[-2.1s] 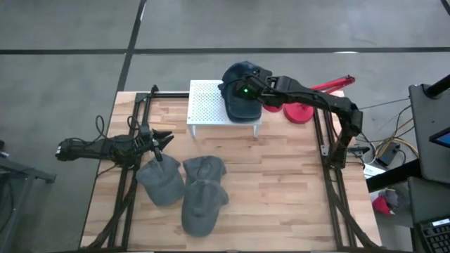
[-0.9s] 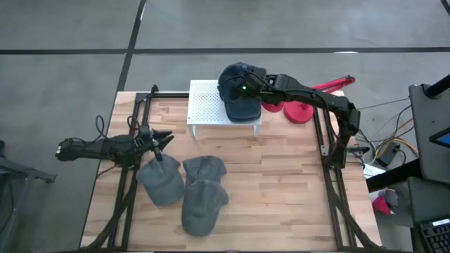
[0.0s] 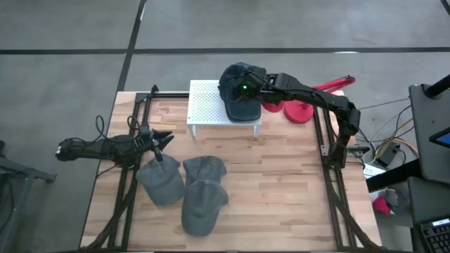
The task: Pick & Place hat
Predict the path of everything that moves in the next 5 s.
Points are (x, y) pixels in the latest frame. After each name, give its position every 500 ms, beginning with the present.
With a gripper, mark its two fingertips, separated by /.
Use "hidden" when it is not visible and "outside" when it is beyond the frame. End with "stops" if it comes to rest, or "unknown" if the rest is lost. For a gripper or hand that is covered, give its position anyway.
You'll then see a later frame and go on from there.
robot's left gripper: (172, 133)/(174, 136) (172, 133)/(174, 136) (171, 132)/(172, 136) (173, 139)/(175, 143) (158, 157)/(162, 159) (159, 170)/(165, 170) (160, 177)/(166, 177) (159, 179)/(165, 179) (156, 183)/(162, 183) (158, 179)/(164, 180) (156, 179)/(167, 178)
robot's right gripper: (245, 90)/(252, 90) (243, 80)/(251, 79) (258, 99)/(264, 95) (268, 111)/(272, 108) (276, 130)/(278, 128) (276, 135)/(279, 133) stops

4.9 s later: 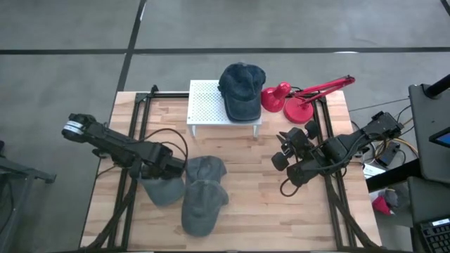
gray cap: (161, 180) (162, 180) (164, 180) (165, 179) (165, 178) (165, 176) (166, 170) (173, 155) (181, 130) (189, 105) (197, 98)
robot's left gripper: (155, 179)/(165, 179) (158, 176)/(169, 174) (163, 181)/(173, 178) (166, 180)/(169, 179) (167, 178)/(168, 178) (171, 176)/(171, 176) (167, 169)/(167, 169) (178, 154)/(178, 154) (183, 133)/(183, 133) (185, 100)/(185, 100) (197, 93)/(197, 93)
robot's right gripper: (277, 135)/(279, 133) (277, 135)/(279, 133) (277, 135)/(279, 133) (280, 137)/(281, 135) (274, 152)/(275, 150) (272, 158)/(272, 156) stops

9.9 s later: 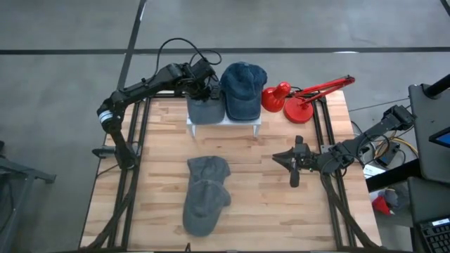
robot's left gripper: (206, 95)/(208, 95) (207, 95)/(208, 95) (207, 95)/(208, 95) (207, 95)/(208, 95) (207, 94)/(208, 94) (202, 93)/(212, 93) (183, 106)/(201, 105) (184, 135)/(202, 135) (187, 158)/(205, 160) (194, 167)/(211, 172) (191, 184)/(209, 187)

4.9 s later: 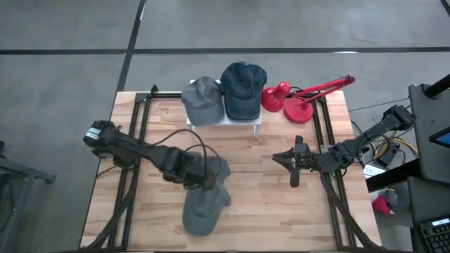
gray cap: (205, 207) (205, 207) (204, 207) (202, 206) (200, 204) (199, 203) (198, 202) (198, 202) (197, 202) (205, 200) (206, 170)
robot's left gripper: (192, 180)/(210, 184) (199, 192)/(215, 195) (200, 202)/(215, 204) (196, 197)/(211, 200) (197, 196)/(211, 200) (194, 195)/(209, 199) (195, 194)/(210, 198) (195, 193)/(209, 197) (198, 196)/(203, 197) (205, 198)/(205, 198) (199, 164)/(199, 164)

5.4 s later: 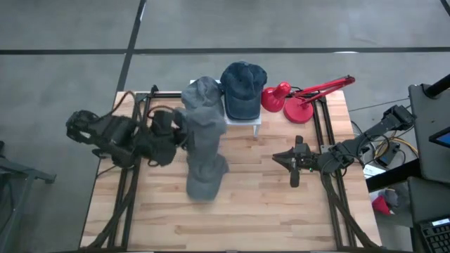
gray cap: (202, 132) (199, 103) (204, 93) (204, 90) (203, 91) (202, 92) (202, 93) (201, 93) (201, 94) (201, 96) (200, 98)
robot's left gripper: (192, 130)/(192, 130) (187, 96)/(187, 96) (196, 84)/(196, 84) (200, 84)/(200, 84) (193, 82)/(193, 82) (197, 85)/(197, 85) (200, 87)/(200, 87) (200, 87)/(201, 86) (198, 87)/(198, 87) (199, 91)/(202, 89) (200, 84)/(206, 81)

